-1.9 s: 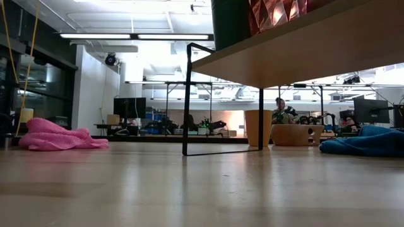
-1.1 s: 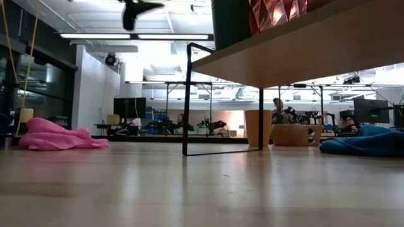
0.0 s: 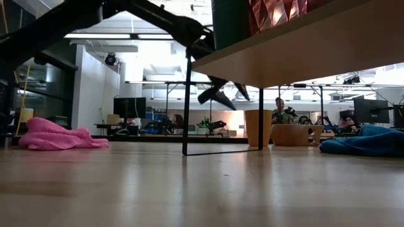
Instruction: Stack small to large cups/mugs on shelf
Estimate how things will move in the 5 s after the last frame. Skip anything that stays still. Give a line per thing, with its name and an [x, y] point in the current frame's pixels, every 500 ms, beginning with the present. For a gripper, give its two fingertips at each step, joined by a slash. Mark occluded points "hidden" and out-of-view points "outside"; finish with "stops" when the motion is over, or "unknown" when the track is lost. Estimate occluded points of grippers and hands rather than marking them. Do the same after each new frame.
orange cup: [259, 128] [264, 128] [264, 128] [264, 128] [264, 128] [264, 128] [264, 128] [264, 123] [263, 117] [255, 99] [238, 63]
robot's left gripper: [236, 108]/[248, 99] [235, 118]/[248, 111] [220, 97]/[231, 91] outside outside outside outside outside outside outside outside
robot's right gripper: outside/[302, 4] outside/[300, 1] outside/[299, 8] [294, 30]/[307, 34] [283, 70]/[295, 72] [273, 108]/[287, 113] [267, 126]/[280, 132] [267, 130]/[279, 135] [271, 131]/[275, 133] [277, 113]/[277, 113] [275, 39]/[275, 39]

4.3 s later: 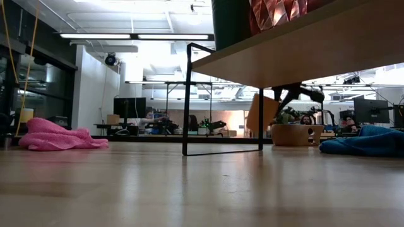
orange cup: [262, 113] [245, 78] [227, 42] [210, 6] [169, 53] [163, 86] [166, 99] [170, 107] [174, 114] [177, 121] [179, 124]
robot's right gripper: [275, 123]/[275, 123] [279, 72]/[279, 72] [263, 9]/[263, 9] [224, 19]/[224, 19] [182, 68]/[182, 68] [172, 99]/[172, 99] [181, 112]/[181, 112] [183, 114]/[183, 114] [182, 114]/[186, 116] [186, 123]/[190, 124] [182, 119]/[189, 122]

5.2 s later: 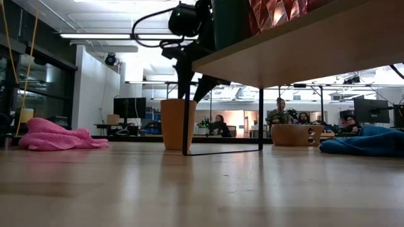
orange cup: [179, 124] [179, 124] [179, 124] [179, 124] [179, 124] [179, 124] [179, 124] [179, 124] [179, 124] [179, 124] [158, 108]
robot's left gripper: outside outside outside outside outside outside [174, 53]/[185, 41] [164, 96]/[178, 94] [162, 103]/[177, 99] [160, 116]/[175, 112] [165, 115]/[170, 114]
robot's right gripper: [181, 111]/[194, 116] [205, 59]/[215, 65] [261, 13]/[267, 27] outside outside outside outside outside stops

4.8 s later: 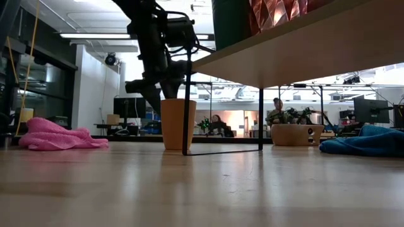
orange cup: [179, 124] [128, 83] [77, 42] hidden hidden hidden hidden hidden hidden hidden hidden
robot's left gripper: [162, 116]/[173, 113] [165, 115]/[165, 115] [129, 64]/[130, 64] outside outside outside outside outside outside outside outside

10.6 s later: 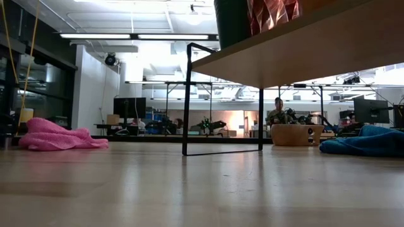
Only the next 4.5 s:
robot's right gripper: outside outside outside outside outside outside outside [317, 41]/[317, 41] [304, 79]/[304, 79] [302, 113]/[305, 115]

